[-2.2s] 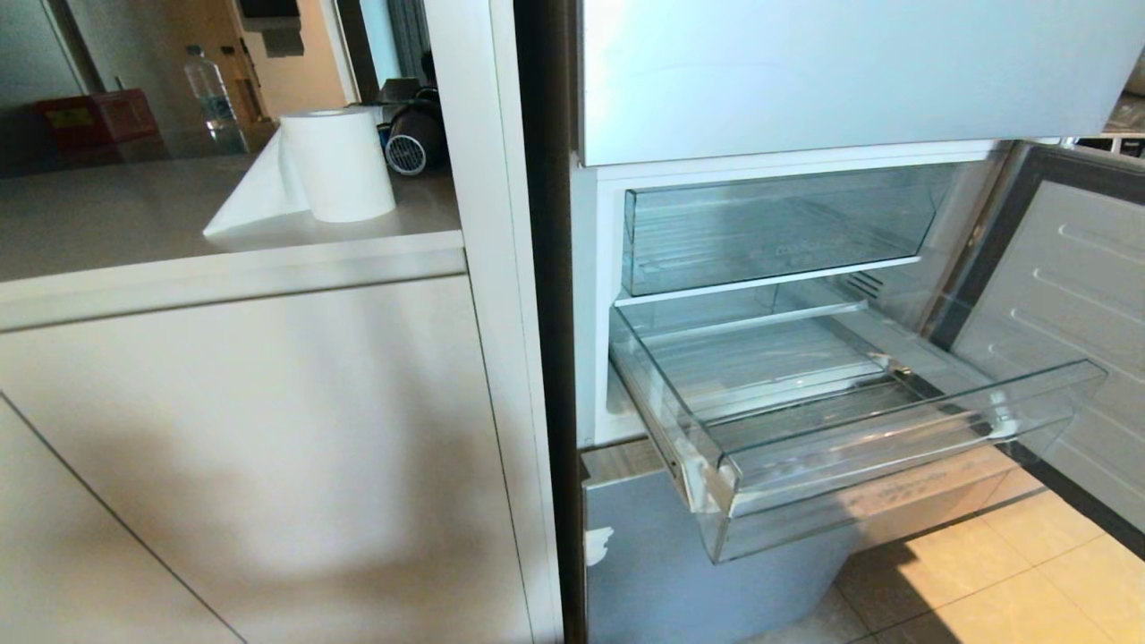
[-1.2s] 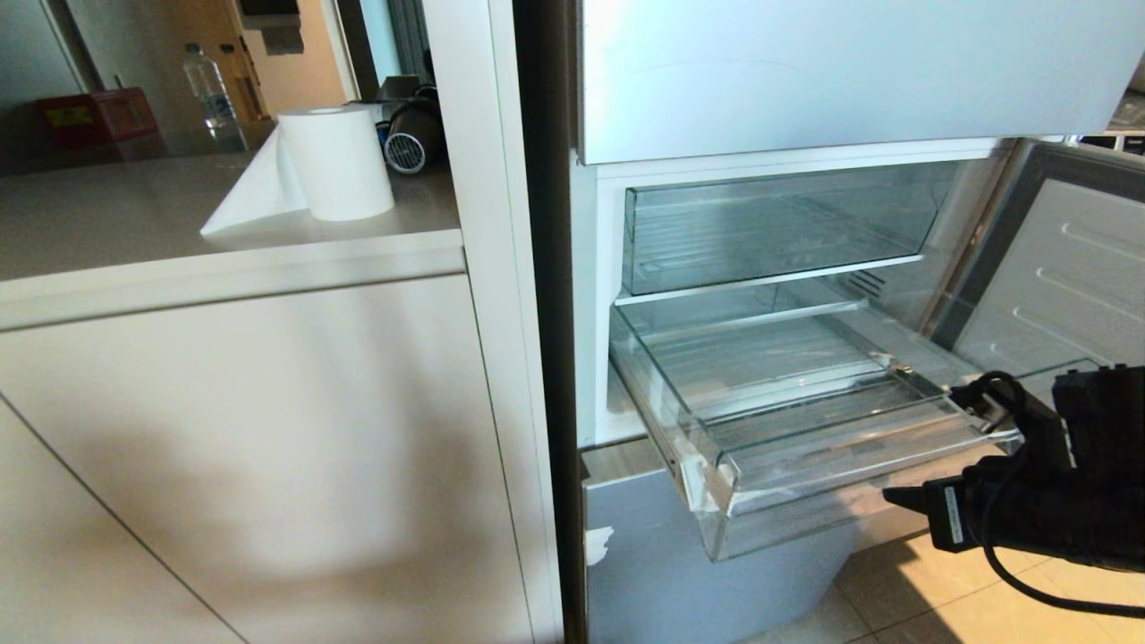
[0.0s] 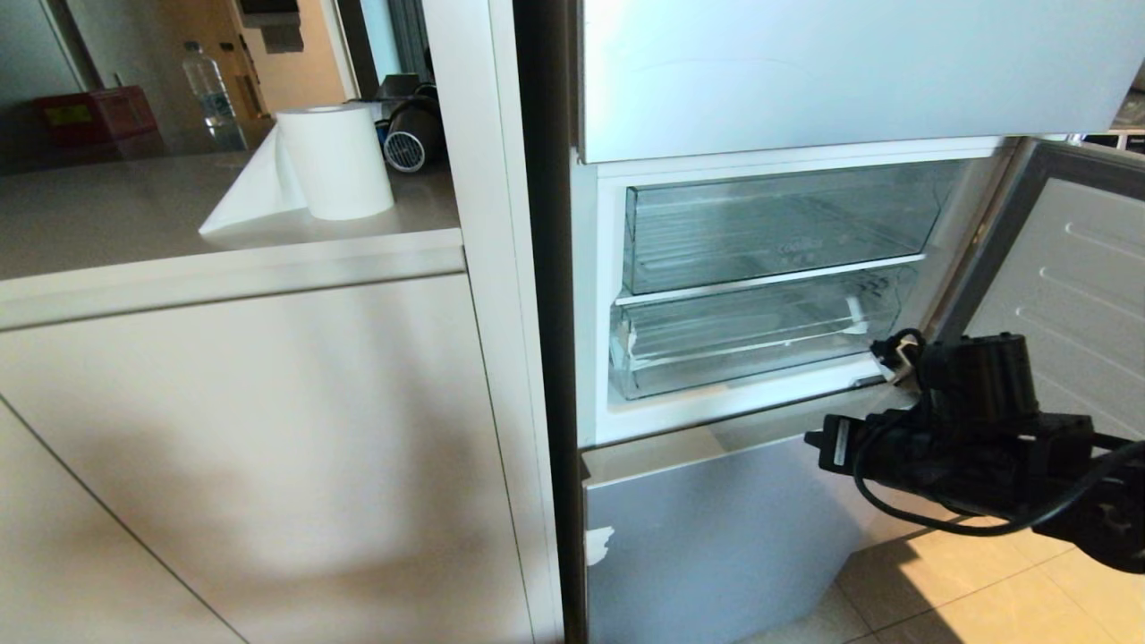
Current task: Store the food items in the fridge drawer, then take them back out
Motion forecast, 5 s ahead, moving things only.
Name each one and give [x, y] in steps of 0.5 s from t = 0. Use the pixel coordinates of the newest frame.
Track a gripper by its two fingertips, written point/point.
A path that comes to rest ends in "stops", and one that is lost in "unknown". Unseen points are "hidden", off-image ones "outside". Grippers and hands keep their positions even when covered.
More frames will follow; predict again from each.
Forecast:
clear plastic fridge drawer: [760, 333] [760, 333] [760, 333] [760, 333] [760, 333] [760, 333] [760, 333] [746, 301] [737, 286] stops
silver fridge door: [1073, 331] [1073, 331] [1073, 331] [1073, 331] [1073, 331] [1073, 331] [1073, 331] [1058, 312] [1048, 304] stops
robot's right gripper: [805, 434]/[807, 435] [960, 518]/[962, 518] [1143, 640]/outside outside outside stops

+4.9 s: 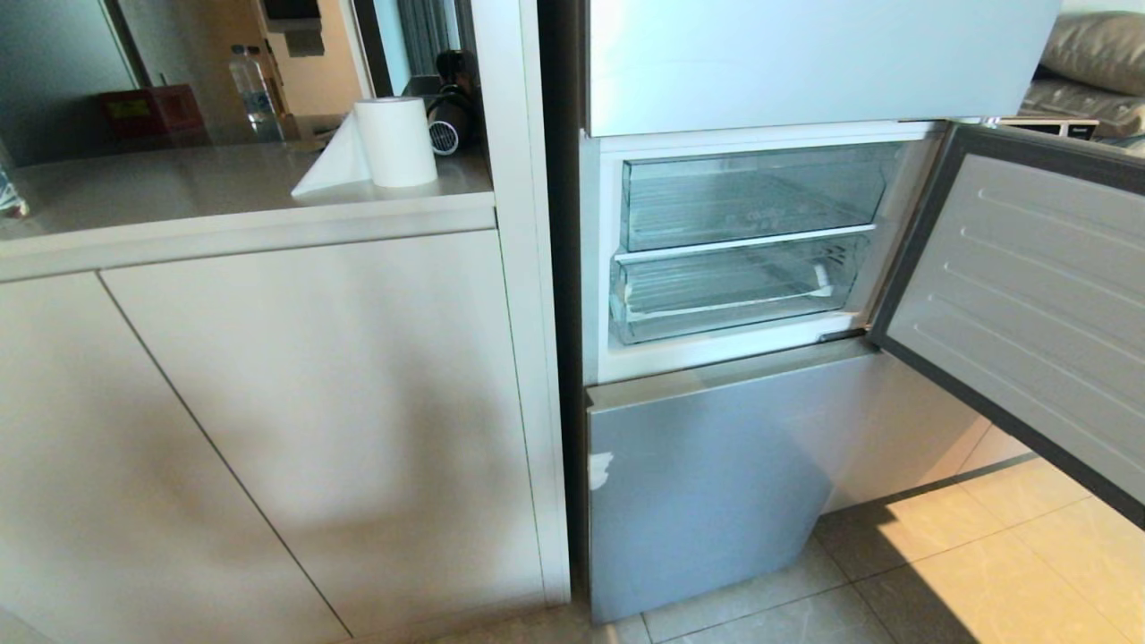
silver fridge door: [1048, 304] [1048, 304] [1048, 304] [1048, 304] [1048, 304] [1048, 304] [1048, 304] [1049, 305] [1050, 314] [1051, 332] [1038, 346]

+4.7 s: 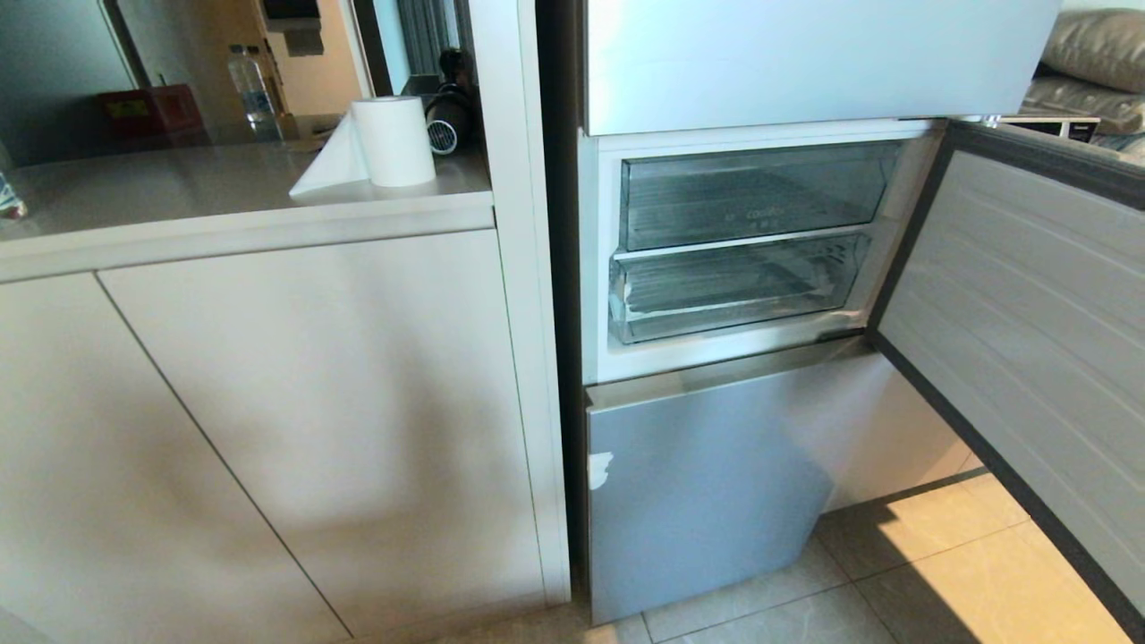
silver fridge door: [1052, 340] [1025, 351] [998, 362] [944, 345] [871, 309] [805, 276] [784, 261] stops
robot's right gripper: outside outside [1122, 334]/[1123, 336] [865, 312]/[866, 313] [733, 296]/[734, 297] [690, 264]/[691, 264] [677, 268]/[678, 268] [840, 369]/[841, 369] [1121, 561]/[1124, 561] outside outside

